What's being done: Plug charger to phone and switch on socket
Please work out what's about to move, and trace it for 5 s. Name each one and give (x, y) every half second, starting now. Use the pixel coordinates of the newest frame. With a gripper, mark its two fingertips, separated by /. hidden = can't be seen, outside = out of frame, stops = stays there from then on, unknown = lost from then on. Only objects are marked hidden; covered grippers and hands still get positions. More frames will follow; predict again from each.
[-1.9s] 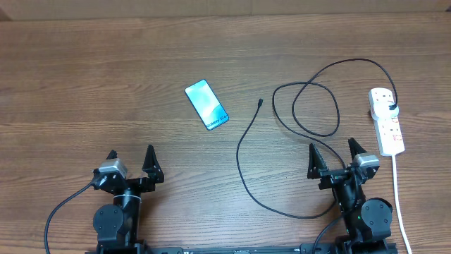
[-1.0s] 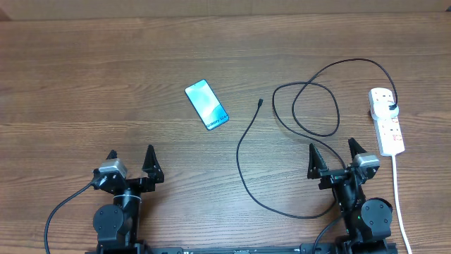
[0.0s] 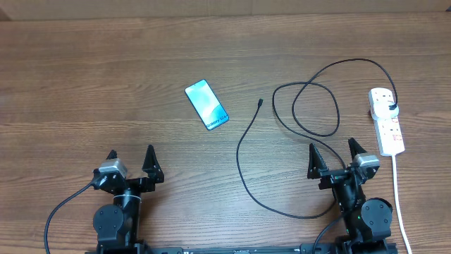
robot's left gripper: (115, 152)/(150, 147) (115, 152)/(150, 147) (115, 152)/(150, 147) (115, 152)/(150, 147) (113, 153)/(148, 147) (108, 151)/(144, 144) (131, 149)/(164, 150) (132, 126)/(166, 122) (174, 107)/(210, 108) (194, 112)/(226, 111) (186, 108)/(218, 96)

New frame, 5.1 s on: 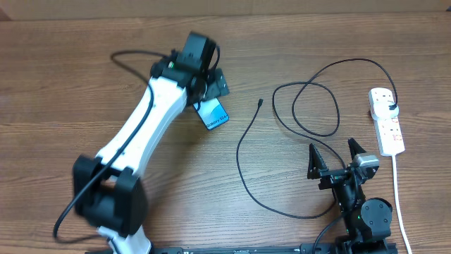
blue-screen smartphone: (207, 105) (207, 105) (207, 105) (207, 105) (207, 105) (207, 106) (206, 106) (206, 106) (212, 106) (225, 103) (225, 103)
robot's left gripper: (186, 100)/(218, 87) (196, 100)/(226, 90) (193, 108)/(222, 98) (188, 108)/(216, 97) (190, 108)/(218, 97) (192, 109)/(215, 97) (194, 109)/(216, 98) (195, 108)/(215, 98) (196, 108)/(216, 98) (204, 95)/(215, 89) (205, 92)/(236, 85)

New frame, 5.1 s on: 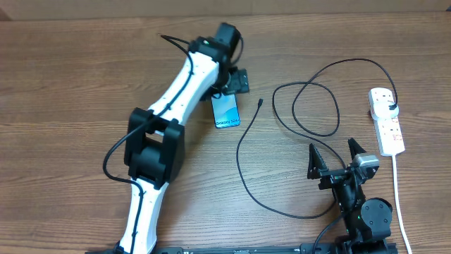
blue-screen smartphone: (225, 103) (225, 103) (225, 103) (224, 103) (224, 104) (223, 103) (222, 103) (222, 103) (221, 104) (214, 103) (201, 97)
robot's left gripper: (210, 95)/(241, 89) (210, 104)/(240, 102) (208, 108)/(238, 104) (208, 110)/(238, 106) (206, 114)/(236, 110) (208, 108)/(234, 106) (210, 107)/(232, 105) (210, 107)/(232, 105) (210, 108)/(232, 106) (208, 97)/(231, 94) (191, 104)/(214, 94)

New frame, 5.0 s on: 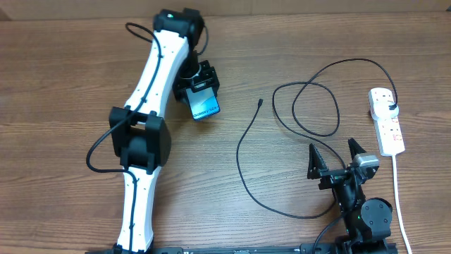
blue-screen smartphone: (200, 97) (213, 96) (216, 93) (215, 91) (213, 90) (211, 90) (209, 91) (210, 91) (216, 92) (218, 91) (239, 84)
robot's left gripper: (192, 103)/(215, 94) (208, 104)/(228, 90) (214, 102)/(232, 85) (210, 100)/(227, 81) (209, 100)/(227, 81) (206, 101)/(224, 83) (205, 101)/(223, 83) (206, 101)/(224, 84) (209, 102)/(228, 86) (209, 103)/(228, 86) (208, 101)/(232, 76)
robot's right gripper: (313, 145)/(349, 140) (313, 145)/(349, 140) (313, 145)/(349, 140) (296, 155)/(322, 143) (284, 172)/(291, 163) (280, 161)/(292, 160) (231, 139)/(254, 133) (210, 115)/(237, 115) (207, 89)/(234, 94) (217, 93)/(233, 97) (228, 98)/(228, 98)

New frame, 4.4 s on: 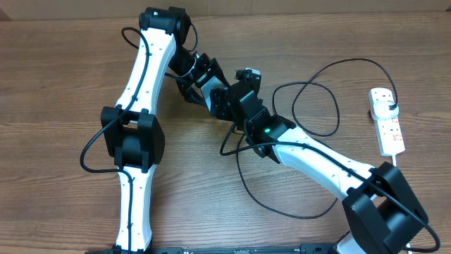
blue-screen smartphone: (215, 92) (236, 85) (257, 78) (262, 75) (256, 76) (242, 61) (224, 64) (215, 67) (207, 70) (204, 72) (202, 74)
robot's left gripper: (209, 103)/(228, 86) (209, 102)/(232, 78) (177, 80)/(202, 59) (169, 77)/(199, 66) (172, 101)/(201, 100) (200, 81)/(212, 77) (212, 78)/(217, 70) (205, 71)/(207, 59) (204, 68)/(204, 59) stops
robot's right gripper: (216, 93)/(234, 97) (227, 98)/(227, 98) (263, 83)/(263, 83) (271, 71)/(271, 71) (267, 74)/(267, 74) (255, 60)/(255, 60) (236, 63)/(236, 63) (222, 71)/(222, 71) (217, 70)/(217, 70) (215, 70)/(215, 70) (212, 71)/(213, 71)

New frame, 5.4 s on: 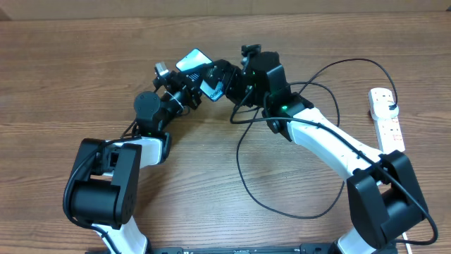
blue-screen smartphone: (202, 75) (199, 80) (199, 81) (206, 83) (214, 87) (217, 87) (217, 86) (216, 85) stops
robot's left gripper: (208, 68)/(208, 67) (196, 78)/(196, 77) (205, 71)/(205, 70) (210, 85)/(210, 85) (217, 85)/(217, 85) (222, 81)/(221, 81) (221, 81)/(221, 80) (220, 79)/(220, 78) stops
robot's right gripper: (201, 71)/(221, 83) (287, 74)/(314, 87) (294, 92)/(313, 99) (265, 98)/(284, 102) (265, 94)/(280, 98) (262, 99)/(278, 102) (254, 104)/(267, 106) (260, 106)/(262, 107) (262, 113)/(262, 113) (254, 113)/(254, 113) (257, 106)/(275, 111)

